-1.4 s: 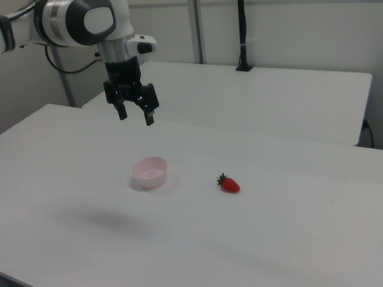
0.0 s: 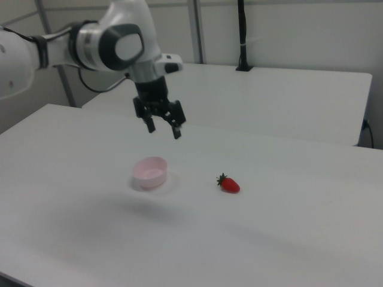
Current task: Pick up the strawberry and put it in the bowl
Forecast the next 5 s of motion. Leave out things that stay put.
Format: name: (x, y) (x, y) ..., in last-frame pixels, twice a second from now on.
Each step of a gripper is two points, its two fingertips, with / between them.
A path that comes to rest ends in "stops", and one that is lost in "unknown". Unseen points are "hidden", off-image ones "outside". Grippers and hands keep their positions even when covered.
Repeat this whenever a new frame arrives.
red strawberry: (229, 185) (229, 185) (229, 185) (229, 185) (229, 185) (229, 186) (228, 187) (227, 187) (226, 187) (209, 180) (175, 168)
gripper: (177, 137)/(153, 132) (217, 169)/(196, 161) (231, 184)/(211, 174) (230, 189)/(216, 176) (229, 194)/(225, 176) (232, 195)/(233, 176) (231, 196)/(232, 179) (230, 194)/(230, 180) (228, 194)/(227, 182) (215, 184)/(214, 174) (167, 160)/(164, 153)

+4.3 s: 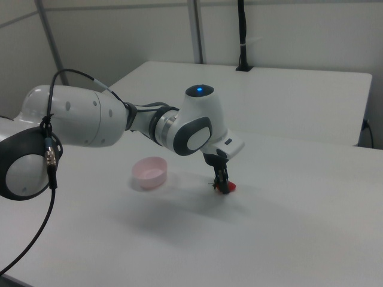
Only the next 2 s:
red strawberry: (225, 187) (191, 174) (157, 161) (152, 171) (154, 176)
gripper: (226, 193)/(224, 183) (188, 167)/(185, 159) (153, 163)/(149, 156) (154, 171)/(149, 163) (156, 163)/(149, 154)

